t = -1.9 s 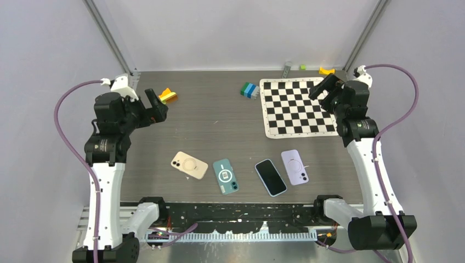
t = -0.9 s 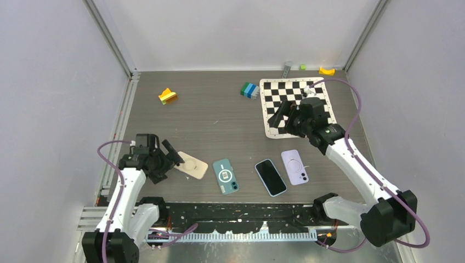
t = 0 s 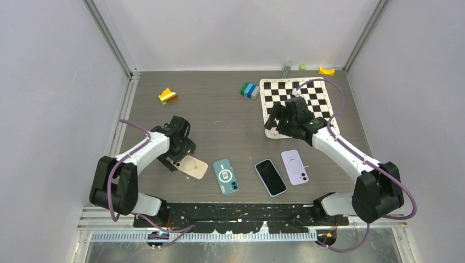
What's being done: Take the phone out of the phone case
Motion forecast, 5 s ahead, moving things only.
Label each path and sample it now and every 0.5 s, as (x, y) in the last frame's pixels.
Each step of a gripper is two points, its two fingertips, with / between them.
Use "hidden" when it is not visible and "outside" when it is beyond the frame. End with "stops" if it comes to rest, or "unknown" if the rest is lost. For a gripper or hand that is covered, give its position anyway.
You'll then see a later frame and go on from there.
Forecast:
beige phone case: (190, 165) (190, 165) (190, 165) (189, 165) (189, 165) (190, 162) (192, 159) (194, 156) (196, 155) (191, 149) (185, 145)
black-screened phone: (190, 165) (190, 165) (190, 165) (189, 165) (189, 165) (190, 162) (192, 159) (194, 156) (196, 155) (191, 149) (185, 145)
robot's left gripper: (176, 168)/(190, 153) (171, 166)/(182, 155) (172, 165)/(178, 159) (167, 167)/(173, 160) (170, 166)/(172, 164) (171, 166)/(172, 164) (163, 175)/(174, 158) (169, 160)/(180, 144) (182, 153)/(185, 148) (182, 148)/(183, 147) (174, 138)/(175, 136)
robot's right gripper: (266, 126)/(285, 132) (241, 135)/(254, 134) (208, 159)/(221, 149) (199, 171)/(211, 157) (194, 174)/(206, 157) (190, 177)/(201, 160) (191, 173)/(201, 161) (194, 161)/(204, 156) (195, 159)/(205, 157) (194, 158)/(207, 153) (189, 155)/(203, 139)

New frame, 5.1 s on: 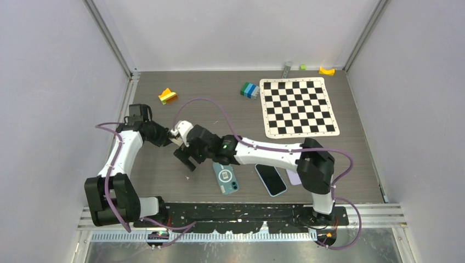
beige phone case: (185, 145) (181, 146) (195, 132) (192, 109) (188, 93) (184, 92) (181, 91) (179, 91) (178, 93) (178, 95) (180, 99)
black-screened phone: (185, 145) (181, 146) (195, 132) (192, 109) (188, 93) (184, 92) (181, 91) (179, 91) (178, 93) (178, 95) (180, 99)
robot's left gripper: (175, 139)/(175, 138) (176, 141)/(176, 140) (167, 146)/(176, 127) (174, 118)/(181, 106) (179, 104)/(180, 94) (180, 97)/(179, 93) (177, 91)/(177, 90) (172, 86)/(172, 85) (172, 89)/(172, 88) (172, 92)/(172, 91) (174, 99)/(173, 97)
robot's right gripper: (186, 160)/(199, 143) (197, 151)/(198, 150) (206, 141)/(207, 139) (205, 115)/(206, 116) (192, 104)/(192, 105) (187, 112)/(188, 113) (186, 109)/(189, 115) (188, 110)/(190, 112) (185, 109)/(188, 111) (187, 111)/(187, 111) (191, 114)/(191, 114)

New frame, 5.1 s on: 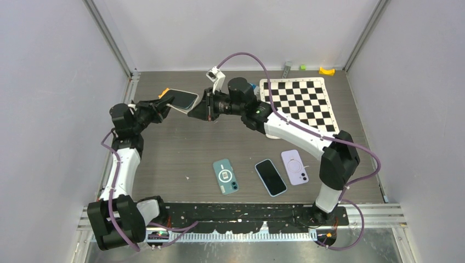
beige phone case: (180, 100) (184, 101) (182, 98) (177, 90) (175, 86) (176, 87) (179, 90) (180, 92) (181, 94) (182, 92) (182, 85)
black-screened phone: (180, 100) (184, 101) (182, 98) (177, 90) (174, 84) (175, 84) (179, 89) (180, 92) (181, 94) (182, 92) (182, 84)
robot's left gripper: (174, 99)/(173, 97) (178, 98)/(177, 97) (178, 95)/(177, 93) (171, 87)/(171, 86) (168, 81)/(167, 80) (170, 82)/(168, 80) (174, 88)/(173, 87) (174, 88)/(173, 87) (177, 91)/(176, 90) (181, 98)/(179, 90) (182, 106)/(182, 98)
robot's right gripper: (190, 114)/(192, 113) (201, 112)/(210, 110) (200, 102)/(202, 104) (197, 92)/(197, 93) (197, 87)/(196, 87) (199, 84)/(200, 95) (211, 83)/(211, 84) (196, 96)/(198, 98) (194, 95)/(197, 98) (194, 95)/(194, 95) (194, 88)/(194, 89)

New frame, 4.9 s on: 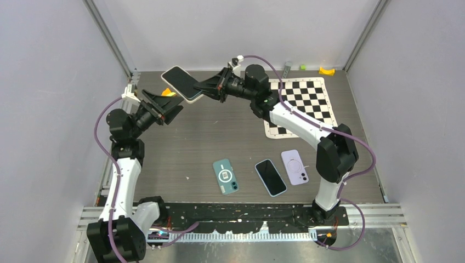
beige phone case: (182, 84) (182, 86) (183, 90) (187, 103) (180, 120) (173, 133) (172, 139) stops
black-screened phone: (182, 84) (182, 84) (183, 88) (188, 98) (195, 100) (195, 106) (188, 121) (185, 129) stops
robot's left gripper: (182, 106)/(181, 97) (184, 105)/(184, 97) (184, 104)/(184, 98) (185, 108)/(186, 107) (175, 129)/(175, 129) (170, 141)/(170, 140) (166, 152)/(172, 142) (157, 153)/(169, 136) (166, 145)/(179, 130) (171, 150)/(184, 137) (169, 148)/(183, 135)
robot's right gripper: (194, 88)/(194, 89) (193, 88)/(193, 89) (192, 91)/(193, 92) (194, 101)/(195, 102) (205, 100)/(206, 101) (203, 118)/(204, 119) (192, 128)/(192, 128) (192, 130)/(206, 134) (212, 137)/(231, 136) (218, 176)/(236, 167) (219, 178)/(237, 169)

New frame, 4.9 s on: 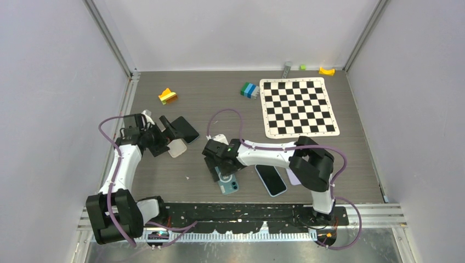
teal phone in clear case: (225, 177) (225, 177) (225, 177) (226, 162) (226, 147) (225, 138) (222, 134) (209, 121) (200, 117) (198, 118) (222, 106)
robot's left gripper: (169, 148)/(183, 135) (169, 148)/(182, 135) (169, 148)/(182, 135) (177, 151)/(189, 140) (196, 150)/(207, 138) (216, 133)/(223, 126) (219, 122)/(220, 121) (202, 112)/(203, 110) (196, 107)/(197, 106) (190, 116)/(197, 103) (179, 104)/(192, 88)
robot's right gripper: (219, 178)/(238, 168) (218, 181)/(236, 172) (219, 182)/(235, 174) (219, 180)/(236, 174) (222, 147)/(234, 149) (219, 140)/(230, 142) (218, 130)/(232, 130) (209, 126)/(227, 113) (207, 125)/(217, 116) (211, 125)/(212, 123) (226, 118)/(228, 117)

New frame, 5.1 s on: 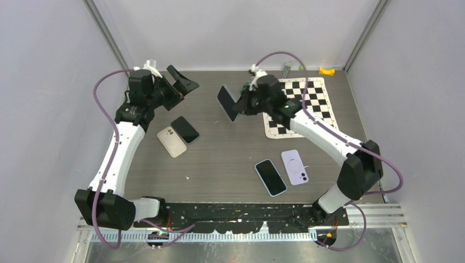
teal phone in clear case: (229, 102) (216, 91) (209, 84) (207, 78) (204, 74) (202, 73) (202, 80) (206, 84) (198, 84) stops
robot's left gripper: (184, 97)/(197, 84) (208, 75)/(208, 64) (209, 68)/(207, 62) (208, 67)/(208, 66) (204, 64)/(204, 63) (198, 62)/(198, 61) (199, 72)/(199, 71) (205, 77)/(204, 75) (195, 77)/(195, 76) (194, 78)/(194, 76) (195, 73)/(195, 72)
robot's right gripper: (233, 109)/(235, 109) (224, 86)/(225, 87) (220, 89)/(220, 90) (217, 84)/(218, 85) (218, 79)/(219, 84) (212, 90)/(212, 91) (211, 95)/(212, 95) (209, 110)/(209, 110) (221, 107)/(228, 105) (219, 79)/(224, 86) (217, 82)/(217, 84)

